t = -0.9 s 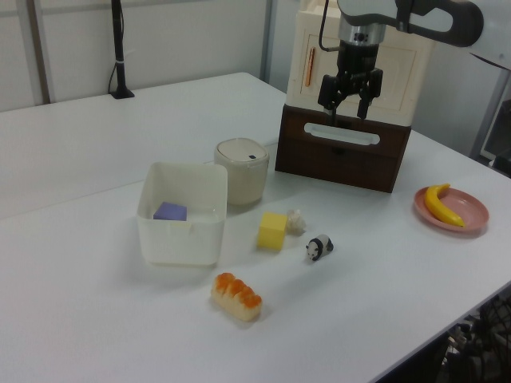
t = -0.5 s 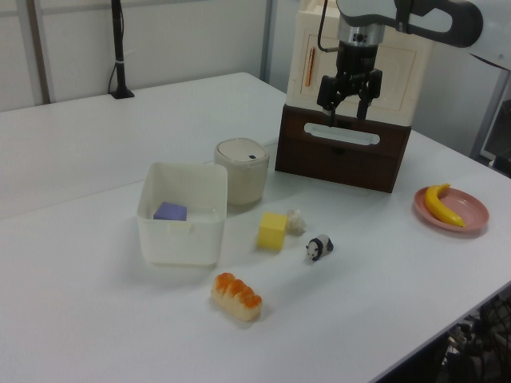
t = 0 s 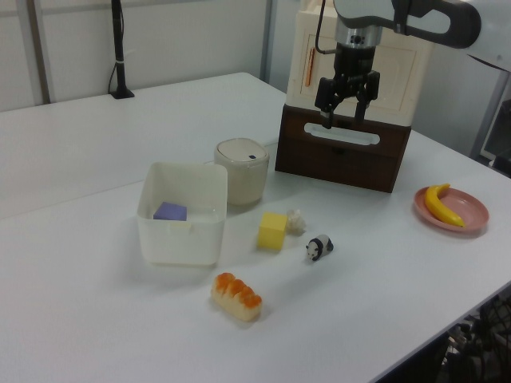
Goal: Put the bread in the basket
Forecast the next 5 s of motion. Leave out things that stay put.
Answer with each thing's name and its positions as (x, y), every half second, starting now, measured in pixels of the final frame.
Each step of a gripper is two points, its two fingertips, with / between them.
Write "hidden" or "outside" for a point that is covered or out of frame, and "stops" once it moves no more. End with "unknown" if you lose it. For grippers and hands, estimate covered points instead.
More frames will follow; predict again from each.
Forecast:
bread roll with orange top: (236, 297) (236, 297) (236, 297) (236, 297) (236, 297) (236, 297) (236, 296) (233, 277) (224, 228) (216, 188) (208, 176)
gripper: (359, 120)/(328, 127) (357, 123)/(327, 131) (347, 131)/(318, 139) (310, 160)/(281, 172) (267, 232)/(240, 251) (257, 272)/(231, 295) (250, 293)/(229, 316) (240, 294)/(236, 298) (229, 233)/(225, 236) (222, 193)/(217, 195) (211, 183)/(202, 185)

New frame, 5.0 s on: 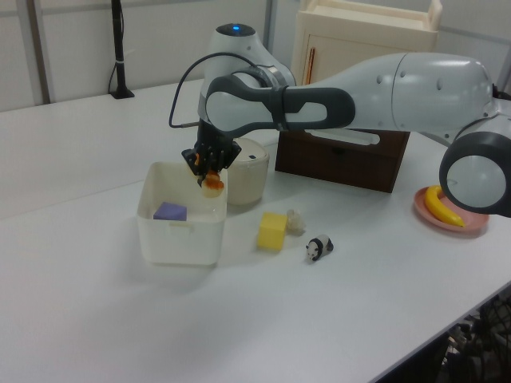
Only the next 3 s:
bread roll with orange top: (208, 175) (201, 205) (209, 216) stops
gripper: (211, 183)/(202, 185) (216, 181)/(194, 185) (223, 170)/(188, 175) (262, 144)/(226, 151) (333, 112)/(300, 120) (362, 113)/(333, 121) (363, 113)/(332, 122)

